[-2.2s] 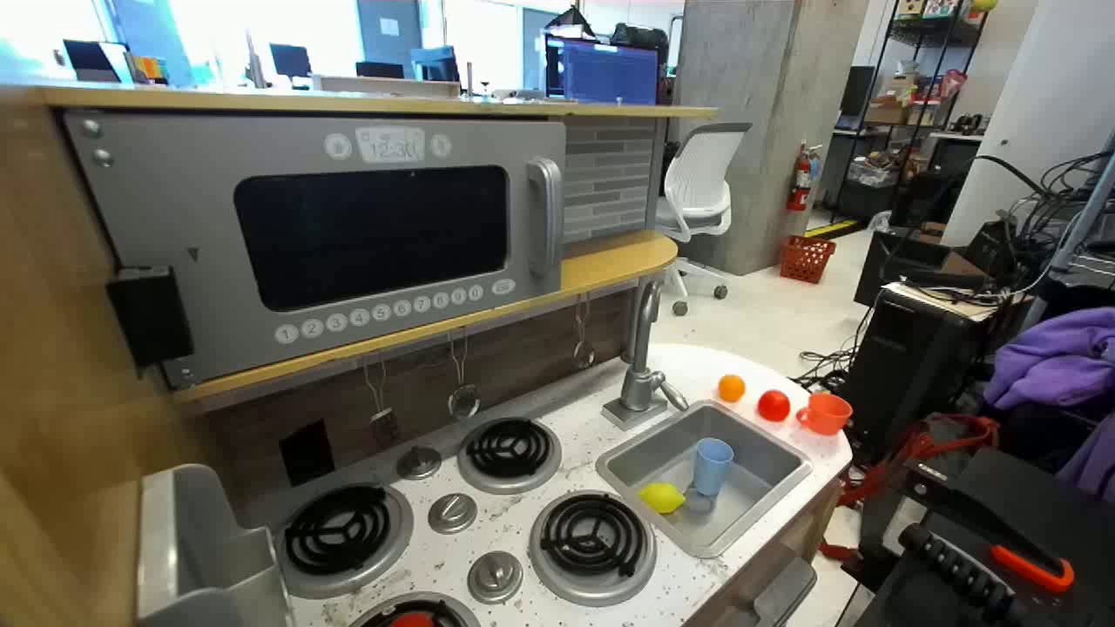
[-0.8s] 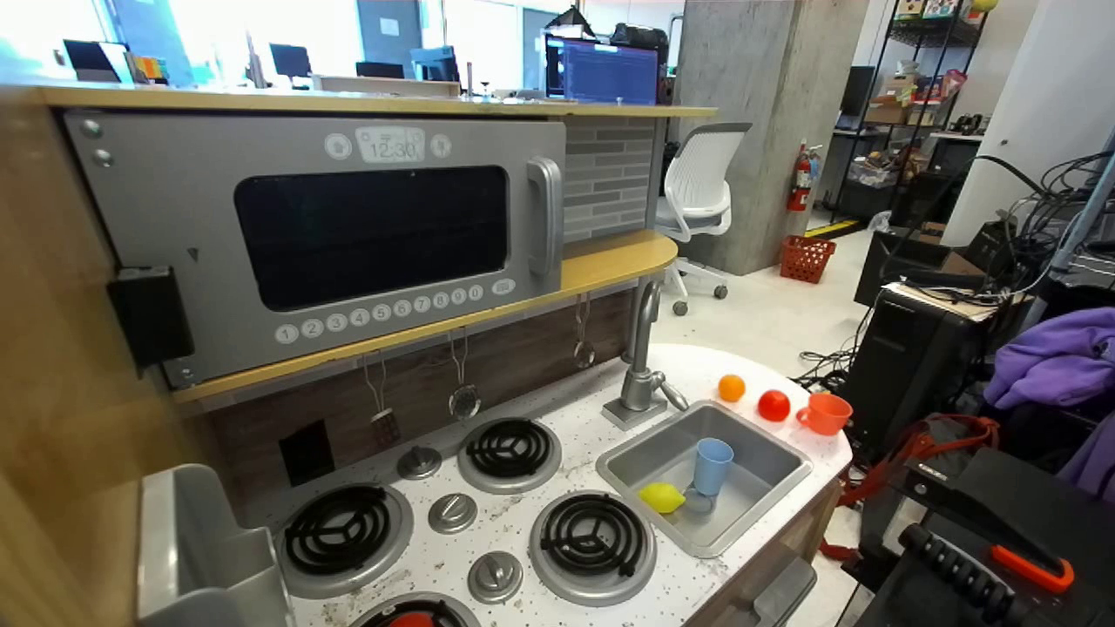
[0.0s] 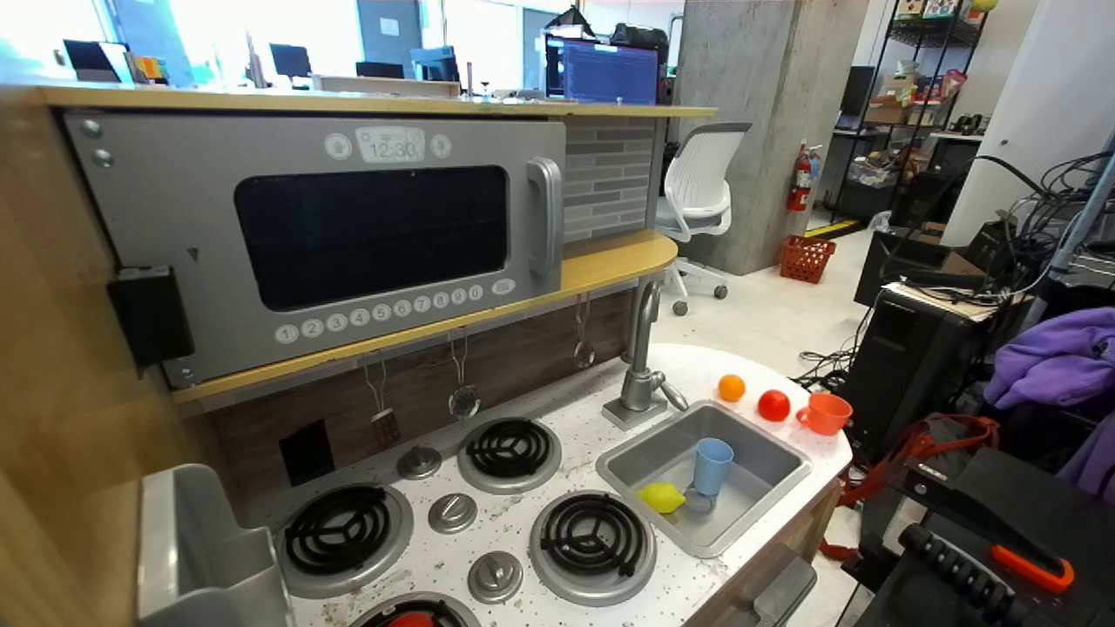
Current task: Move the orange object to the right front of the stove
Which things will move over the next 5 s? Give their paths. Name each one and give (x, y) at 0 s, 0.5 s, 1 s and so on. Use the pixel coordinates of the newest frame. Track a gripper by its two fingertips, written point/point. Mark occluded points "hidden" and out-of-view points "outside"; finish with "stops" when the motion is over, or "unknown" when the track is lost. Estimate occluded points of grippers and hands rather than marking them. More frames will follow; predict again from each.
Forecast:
orange toy fruit: (732, 388) (732, 388) (732, 388) (732, 388) (732, 388) (732, 388) (732, 388) (731, 388) (734, 379) (736, 365) (731, 377)
gripper: outside (943, 61)/(913, 89) (841, 156)/(807, 188) (806, 234)/(778, 267) (790, 286)/(766, 319) (768, 333)/(746, 360) (752, 365)/(733, 392) (742, 382)/(725, 405) (739, 380)/(730, 393) (749, 357)/(741, 369) (733, 374)/(728, 388)

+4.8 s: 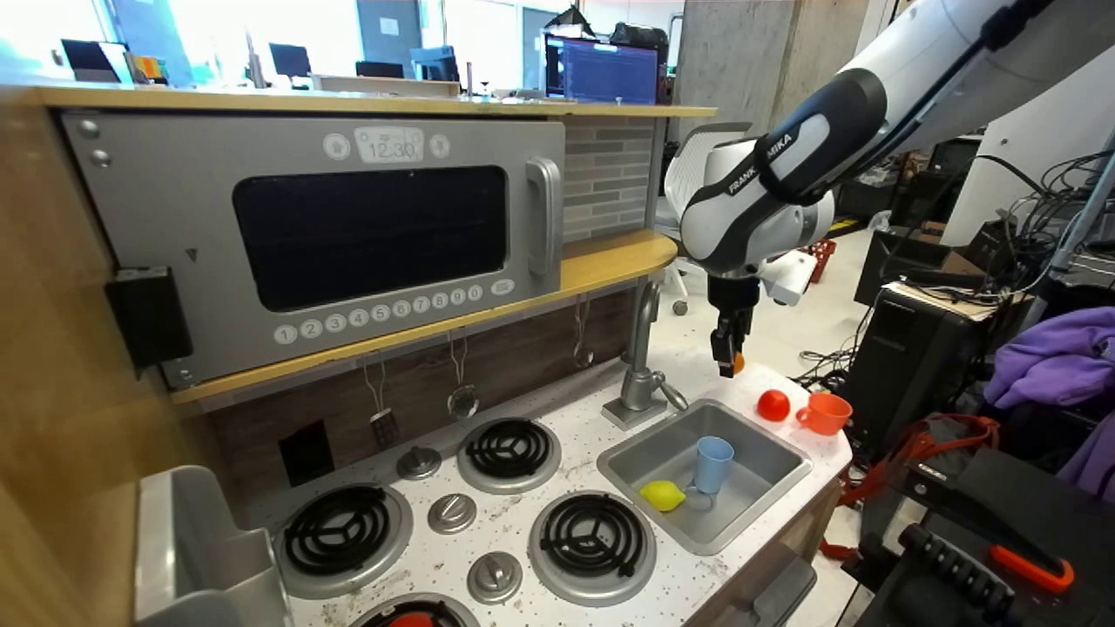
orange toy fruit: (732, 362) (729, 399) (730, 434) (707, 461) (665, 482) (629, 499) (609, 504) (602, 509) (600, 516) stops
gripper: (737, 361)/(730, 374) (734, 397)/(729, 412) (730, 430)/(728, 450) (725, 451)/(734, 478) (670, 458)/(681, 487) (624, 494)/(632, 526) (605, 485)/(615, 517) (598, 504)/(610, 535) (599, 502)/(615, 542) (633, 483)/(660, 549) (709, 448)/(714, 502)

